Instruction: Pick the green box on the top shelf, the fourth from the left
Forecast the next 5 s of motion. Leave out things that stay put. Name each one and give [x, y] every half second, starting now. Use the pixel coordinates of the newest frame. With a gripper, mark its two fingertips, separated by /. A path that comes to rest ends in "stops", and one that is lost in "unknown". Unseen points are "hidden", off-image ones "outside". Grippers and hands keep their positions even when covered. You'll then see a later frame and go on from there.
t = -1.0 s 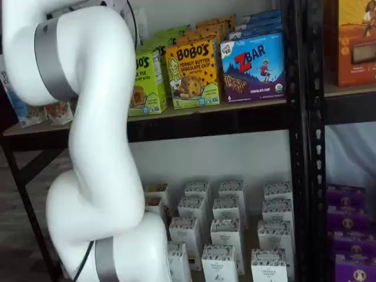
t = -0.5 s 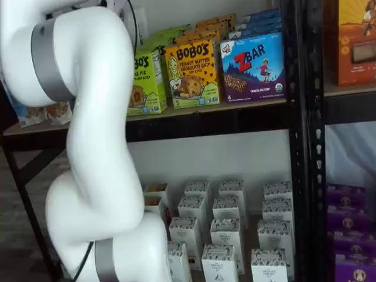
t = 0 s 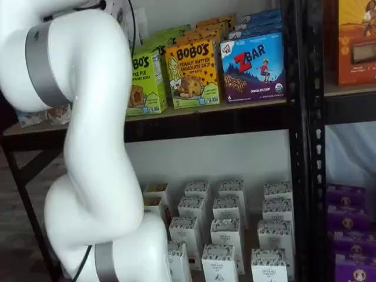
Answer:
robot gripper: [110, 46]/[127, 44] [107, 42]/[124, 41] [113, 45]/[128, 43] [118, 48]/[132, 46] [123, 51]/[136, 48] [125, 53]/[139, 51] [126, 57]/[139, 54] [126, 61]/[140, 58] [126, 64]/[139, 61] [127, 66]/[138, 63] [128, 68]/[136, 65]

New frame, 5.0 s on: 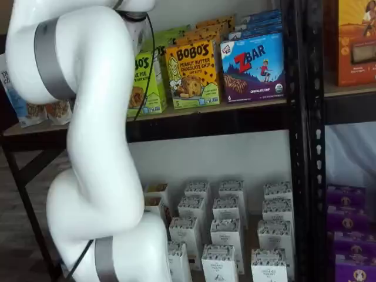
green Bobo's apple pie box: [140, 83] [140, 83] [140, 83] [139, 82] [138, 80] [134, 77] [131, 74] [130, 76] [129, 80] [124, 88] [121, 92]
robot gripper: [128, 68]/[136, 65] [129, 69]/[133, 66] [128, 68]/[133, 66] [127, 66]/[131, 64] [125, 64]/[130, 62] [121, 59]/[126, 57] [116, 55]/[121, 53] [114, 55]/[120, 53] [113, 58]/[119, 56] [108, 65]/[115, 62] [106, 69]/[113, 66]

